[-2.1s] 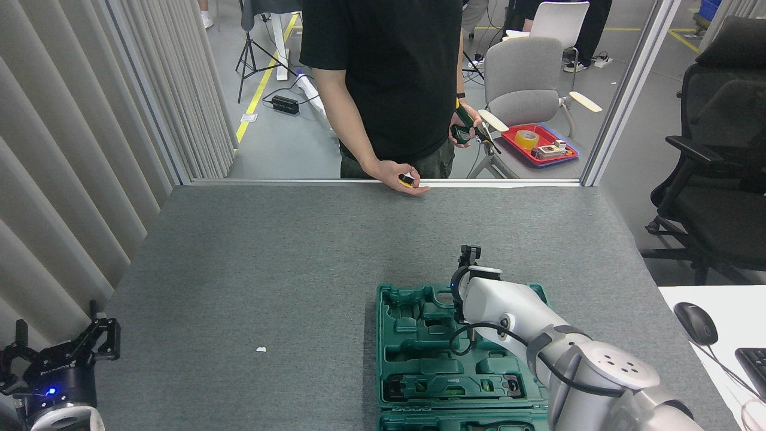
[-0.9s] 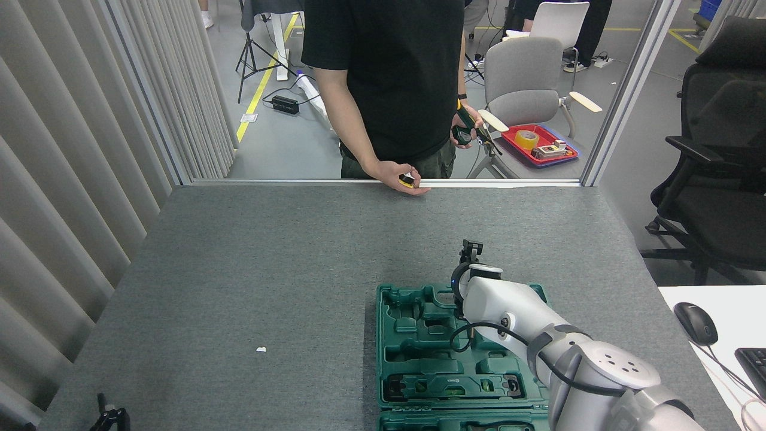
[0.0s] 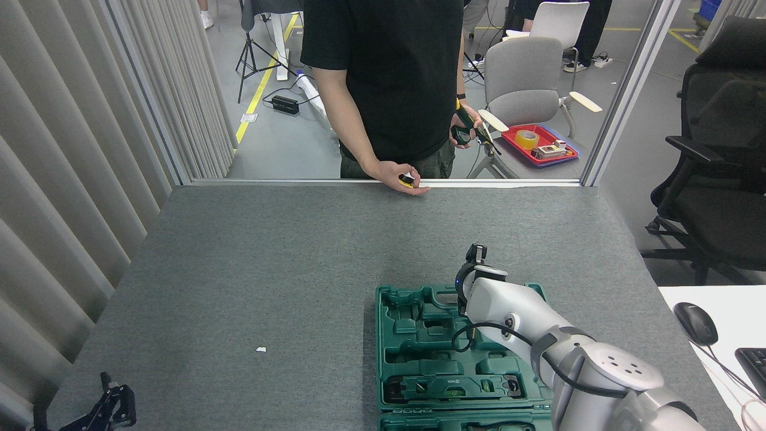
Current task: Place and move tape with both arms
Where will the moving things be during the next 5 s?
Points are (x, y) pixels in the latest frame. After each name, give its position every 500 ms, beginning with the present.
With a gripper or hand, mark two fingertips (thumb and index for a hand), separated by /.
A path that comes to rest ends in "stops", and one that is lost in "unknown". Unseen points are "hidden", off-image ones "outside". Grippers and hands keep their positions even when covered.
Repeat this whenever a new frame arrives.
green tool case: (469, 365) (469, 365) (469, 365) (469, 365) (469, 365) (469, 365) (469, 365) (469, 365) (470, 362) (474, 360) (509, 358)
hand on the right: outside (547, 295)/(543, 281) (592, 322)/(586, 305) (695, 391)/(689, 374) (685, 348)/(677, 334) (648, 377)/(640, 367) (535, 291)/(528, 281) (519, 283)/(510, 273) (517, 282)/(507, 272) (537, 280)/(528, 271) (573, 294)/(571, 282)
robot's left gripper: (36, 402)/(96, 371) (31, 403)/(91, 371) (32, 399)/(91, 367) (37, 410)/(95, 377) (51, 399)/(107, 367) (59, 399)/(114, 368) (62, 423)/(118, 391) (66, 418)/(122, 387) (84, 411)/(139, 383) (102, 412)/(155, 384) (121, 390)/(171, 362)
robot's right gripper: (463, 269)/(460, 286) (470, 255)/(462, 296) (465, 266)/(461, 285) (463, 272)/(461, 284) (466, 255)/(457, 296) (463, 258)/(455, 299) (460, 268)/(454, 311) (466, 261)/(457, 303) (471, 254)/(461, 295) (468, 237)/(459, 279) (462, 213)/(448, 255)

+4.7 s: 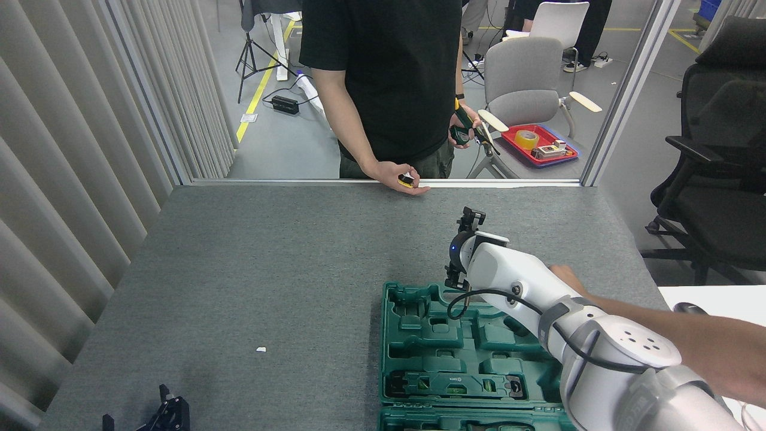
green tool case: (478, 362) (536, 354) (573, 350) (581, 338) (591, 318) (601, 292) (608, 283) (611, 294) (628, 306) (646, 324) (655, 340)
hand on the right: (553, 287)/(545, 275) (590, 299)/(593, 288) (586, 283)/(594, 271) (580, 247)/(572, 235) (589, 208)/(571, 194) (602, 175)/(583, 155) (608, 171)/(587, 153) (631, 209)/(606, 192) (660, 221)/(634, 202) (693, 232)/(664, 214) (709, 257)/(679, 238)
robot's left gripper: (104, 413)/(156, 384) (130, 380)/(178, 352) (133, 376)/(181, 349) (118, 403)/(169, 374) (116, 415)/(168, 386) (119, 407)/(171, 378) (116, 388)/(168, 360) (119, 363)/(169, 336) stops
robot's right gripper: (458, 228)/(448, 270) (490, 219)/(477, 260) (558, 234)/(537, 271) (566, 221)/(521, 229) (591, 240)/(543, 239) (533, 236)/(487, 232) (497, 239)/(452, 236) (445, 231)/(403, 245) (441, 206)/(397, 220) (442, 199)/(395, 212) (442, 217)/(397, 229)

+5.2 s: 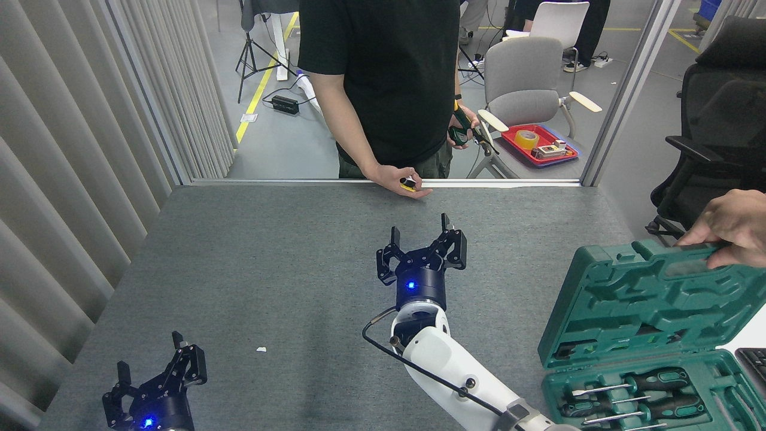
green tool case: (656, 344) (659, 388) (658, 394) (654, 361) (646, 339) (663, 386) (643, 339) (654, 375) (660, 388) (634, 344) (619, 349)
hand on the right: (709, 263)/(679, 243) (729, 396)/(751, 380) outside (698, 292)/(674, 269) (636, 256)/(630, 236) (729, 419)/(738, 400) (639, 247)/(629, 229) (690, 305)/(680, 282) (719, 339)/(709, 321) (638, 262)/(602, 237) (674, 327)/(660, 341)
robot's left gripper: (119, 360)/(169, 331) (128, 356)/(177, 327) (135, 358)/(184, 329) (129, 355)/(178, 326) (128, 348)/(177, 319) (144, 350)/(192, 323) (156, 355)/(204, 328) (155, 359)/(203, 332) (176, 363)/(222, 337) (176, 360)/(222, 334) (175, 357)/(222, 332)
robot's right gripper: (442, 217)/(397, 230) (445, 221)/(400, 232) (442, 219)/(397, 231) (433, 191)/(387, 207) (441, 183)/(394, 196) (430, 187)/(384, 201) (427, 186)/(381, 202) (443, 179)/(396, 187) (445, 165)/(397, 173) (445, 159)/(396, 168) (445, 158)/(396, 166)

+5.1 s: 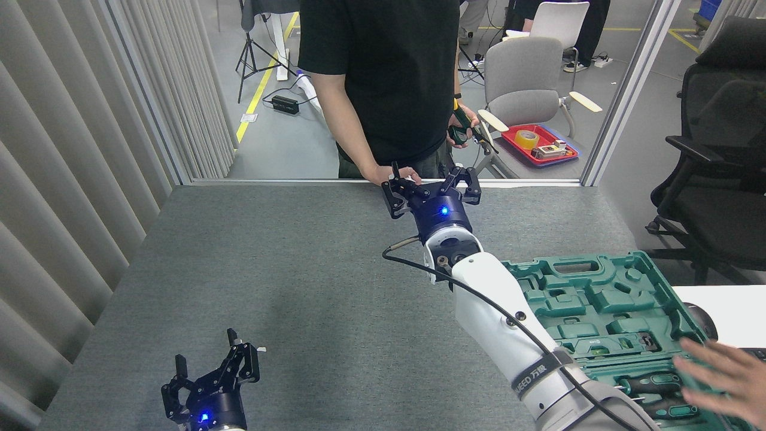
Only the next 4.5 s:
green tool case: (618, 351) (551, 340) (468, 327) (467, 326) (473, 336) (479, 351) stops
black and yellow tape roll: (408, 184) (408, 184) (414, 189) (428, 199) (439, 217) (448, 236) (426, 205) (414, 196) stops
hand on the left: (419, 186)/(431, 193) (419, 186)/(431, 193) (426, 187)/(432, 198) (443, 191)/(441, 207) (453, 206)/(452, 222) (461, 225)/(458, 243) (437, 200)/(446, 213) (426, 195)/(436, 204) stops
hand on the right: (683, 341)/(674, 362) (620, 383)/(619, 358) (546, 344)/(536, 324) outside outside outside outside outside outside outside
robot's left gripper: (177, 354)/(224, 329) (189, 347)/(236, 324) (189, 351)/(235, 328) (198, 330)/(244, 308) (214, 287)/(263, 274) (219, 292)/(264, 279) (219, 286)/(263, 273) (256, 298)/(263, 269) (276, 313)/(277, 285) (299, 296)/(292, 273)
robot's right gripper: (446, 157)/(397, 165) (446, 159)/(397, 167) (465, 155)/(415, 158) (532, 171)/(485, 168) (541, 214)/(496, 213) (557, 261)/(513, 256) (576, 299)/(536, 297) (563, 306)/(528, 302) (570, 296)/(534, 291) (569, 301)/(526, 295)

